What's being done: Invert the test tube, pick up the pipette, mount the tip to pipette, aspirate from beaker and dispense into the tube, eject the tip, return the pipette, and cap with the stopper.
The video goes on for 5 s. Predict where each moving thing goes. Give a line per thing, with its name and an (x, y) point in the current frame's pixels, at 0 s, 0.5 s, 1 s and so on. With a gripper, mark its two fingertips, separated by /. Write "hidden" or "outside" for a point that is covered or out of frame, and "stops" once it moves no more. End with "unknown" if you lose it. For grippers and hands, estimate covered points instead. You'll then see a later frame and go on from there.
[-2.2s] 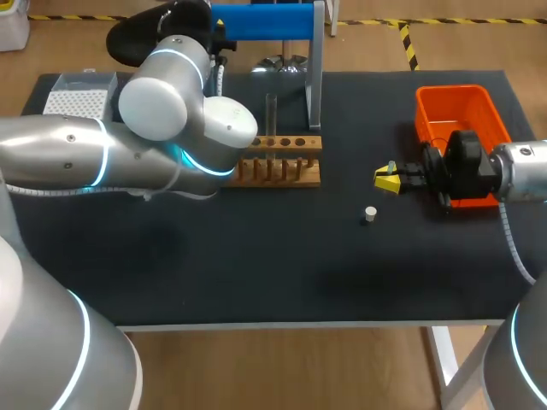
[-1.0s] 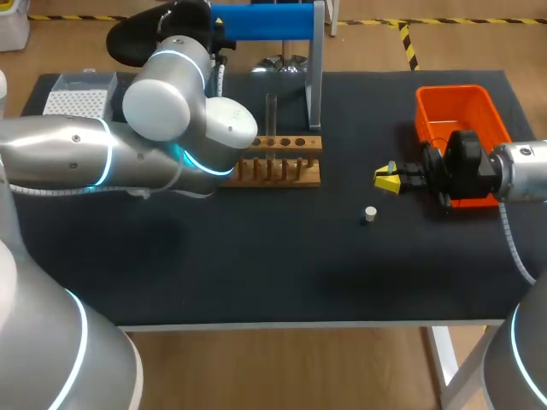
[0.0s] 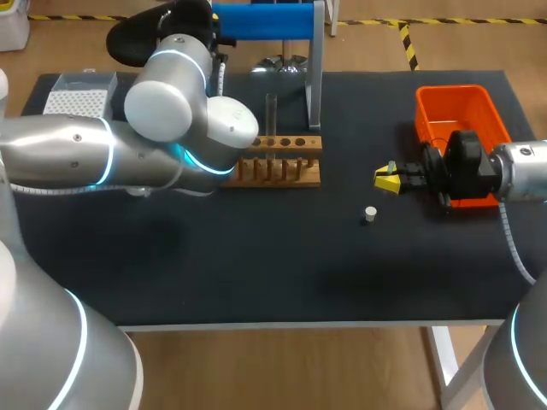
white and blue pipette: hidden hidden (220, 22) (220, 22) (219, 19) (227, 16) (232, 16) (232, 16) (242, 18) (257, 26) (271, 37)
robot's left gripper: (201, 14)/(211, 15) outside outside outside/(232, 2) outside outside outside outside outside outside/(271, 4) (280, 11)/(285, 19)

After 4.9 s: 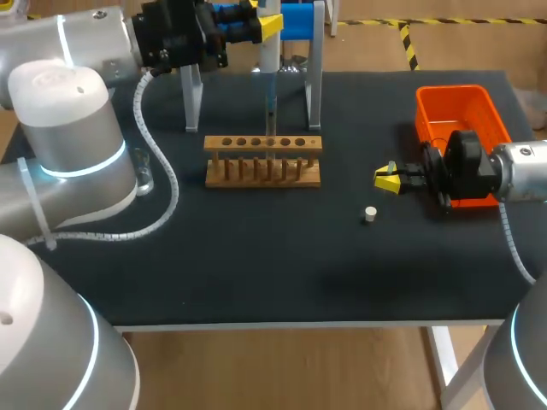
translucent blue pipette tip: (390, 177) (390, 177) (390, 177) (390, 177) (390, 177) (390, 177) (390, 177) (390, 177) (390, 177) (390, 177) (379, 174)
robot's left gripper: (278, 9)/(283, 17) (285, 11)/(290, 20) (285, 7)/(290, 15) (285, 3)/(290, 12) (285, 3)/(290, 12) (285, 3)/(290, 12) (289, 6)/(293, 15) (283, 4)/(286, 14) (282, 9)/(285, 19) stops

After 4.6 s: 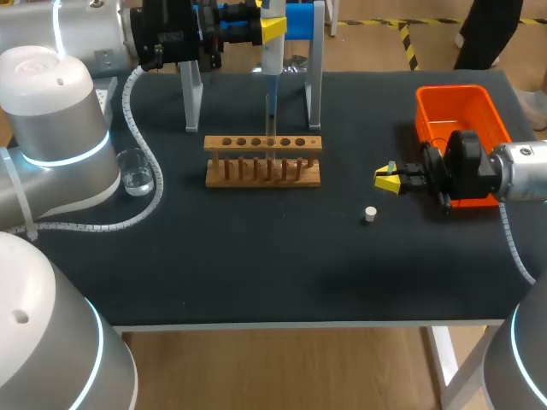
translucent blue pipette tip: (390, 177) (376, 174) (346, 167) (312, 157) (295, 150) (283, 145) (279, 141) (276, 138) (273, 135) stops
robot's right gripper: (372, 180)/(372, 178) (366, 180)/(365, 177) (331, 173)/(330, 170) (295, 162)/(295, 160) (274, 155)/(274, 153) (267, 151)/(267, 149) (264, 147)/(263, 144) (260, 142)/(259, 140) (258, 140)/(258, 138) (257, 138)/(256, 136) (256, 136)/(255, 134)

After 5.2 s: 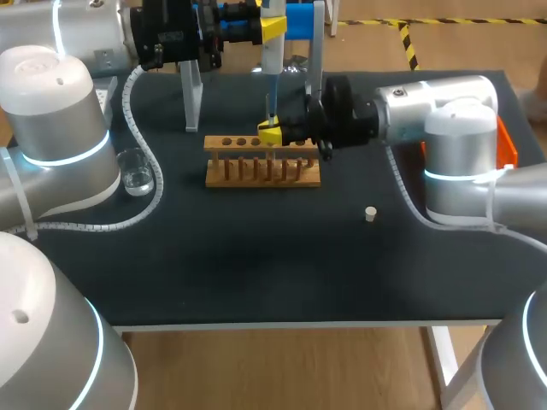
robot's right gripper: (255, 135)/(255, 133) (255, 133)/(255, 131) (255, 134)/(254, 132) (258, 136)/(257, 133) (258, 136)/(258, 134) (259, 136)/(258, 134) (257, 132)/(257, 130) (256, 125)/(256, 123) (259, 136)/(256, 122) (289, 172)/(280, 138) (329, 186)/(319, 149)

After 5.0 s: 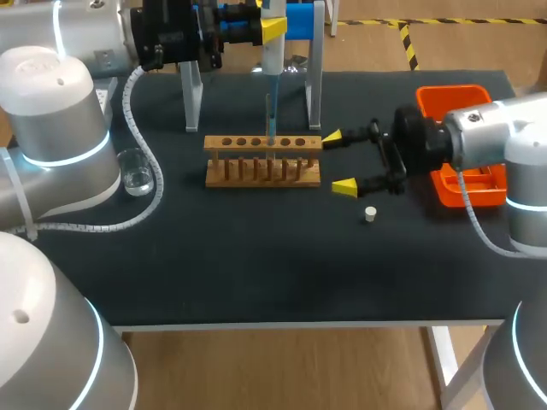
white and blue pipette: (273, 38) (273, 38) (232, 40) (192, 42) (151, 47) (122, 56) (114, 64) (110, 67) stops
translucent blue pipette tip: (272, 128) (272, 128) (236, 125) (200, 122) (162, 123) (138, 129) (133, 136) (130, 138) stops
robot's left gripper: (283, 10)/(286, 19) (283, 10)/(286, 19) (277, 9)/(280, 18) (213, 17)/(216, 25) (150, 22)/(152, 31) (126, 30)/(127, 39) (119, 42)/(122, 50) (112, 42)/(114, 50) stops
robot's right gripper: (329, 186)/(319, 149) (331, 187)/(321, 150) (330, 187)/(320, 150) (330, 187)/(320, 150) (330, 187)/(320, 150) (330, 187)/(320, 150) (330, 187)/(320, 150) (330, 187)/(320, 150) (330, 187)/(320, 150) (329, 188)/(319, 150) (276, 191)/(276, 151)

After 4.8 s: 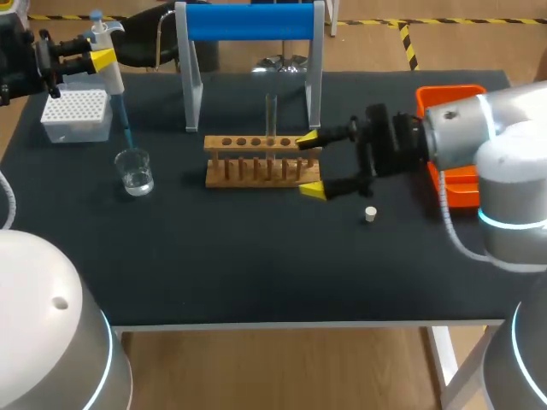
white and blue pipette: (109, 67) (109, 67) (109, 67) (109, 67) (109, 67) (109, 69) (109, 74) (109, 79) (110, 88) (113, 99) (115, 106)
translucent blue pipette tip: (129, 138) (129, 138) (129, 138) (129, 138) (129, 138) (129, 140) (129, 144) (128, 148) (130, 154) (133, 161) (135, 166)
robot's left gripper: (110, 41)/(113, 50) (110, 41)/(113, 50) (110, 41)/(113, 50) (110, 41)/(113, 50) (110, 41)/(113, 50) (110, 41)/(113, 50) (110, 41)/(113, 50) (111, 50)/(113, 58) (111, 64)/(113, 73) (116, 77)/(118, 86) (117, 84)/(119, 92)
robot's right gripper: (299, 188)/(295, 149) (240, 191)/(246, 150) (201, 183)/(213, 145) (185, 186)/(202, 151) (178, 195)/(195, 159) (175, 198)/(194, 162) stops

